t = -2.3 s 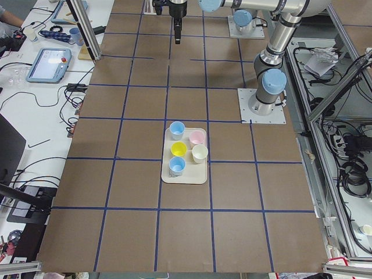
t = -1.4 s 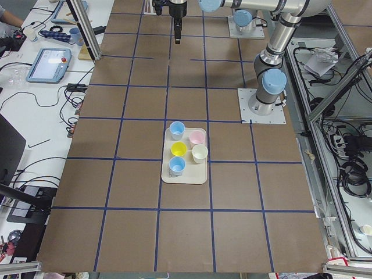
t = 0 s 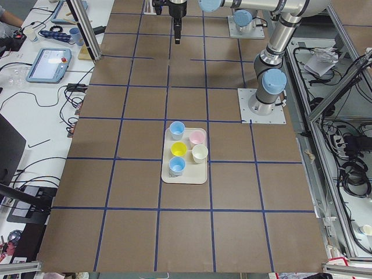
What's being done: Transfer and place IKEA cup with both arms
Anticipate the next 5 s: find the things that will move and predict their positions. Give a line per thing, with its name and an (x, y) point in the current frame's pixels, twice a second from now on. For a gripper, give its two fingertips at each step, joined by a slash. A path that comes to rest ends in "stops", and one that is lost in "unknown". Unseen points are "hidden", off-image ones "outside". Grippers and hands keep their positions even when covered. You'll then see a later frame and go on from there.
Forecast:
robot's left gripper: (177, 44)/(177, 32) (177, 44)/(177, 32) (176, 43)/(176, 31) (178, 41)/(177, 27) (181, 35)/(183, 16) (182, 15)/outside outside outside outside outside outside

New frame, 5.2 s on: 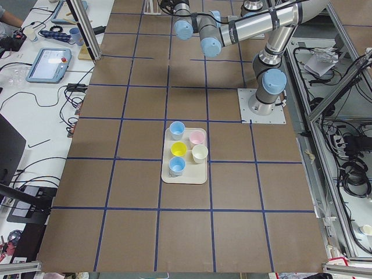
grey cup: hidden hidden hidden hidden hidden hidden (172, 57) (176, 89) (180, 121) (184, 141) (187, 154)
robot's left gripper: outside outside outside outside outside (179, 15)/(179, 15) (172, 53)/(172, 53) (173, 82)/(174, 82) (182, 114)/(182, 114) (191, 149)/(191, 148) (193, 164)/(193, 164)

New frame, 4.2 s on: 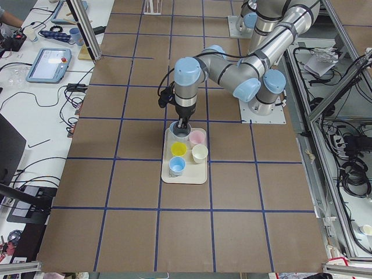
grey cup: (181, 132) (185, 145) (189, 159) (192, 171) (194, 170) stops
robot's left gripper: (185, 128)/(185, 127) (193, 156)/(194, 155) (193, 165)/(193, 165) (194, 165)/(195, 164) (196, 163)/(196, 162) (196, 163)/(196, 160) (193, 168)/(197, 153) (187, 150)/(191, 135) (184, 116)/(186, 102) (182, 80)/(180, 66) (183, 53)/(179, 41)

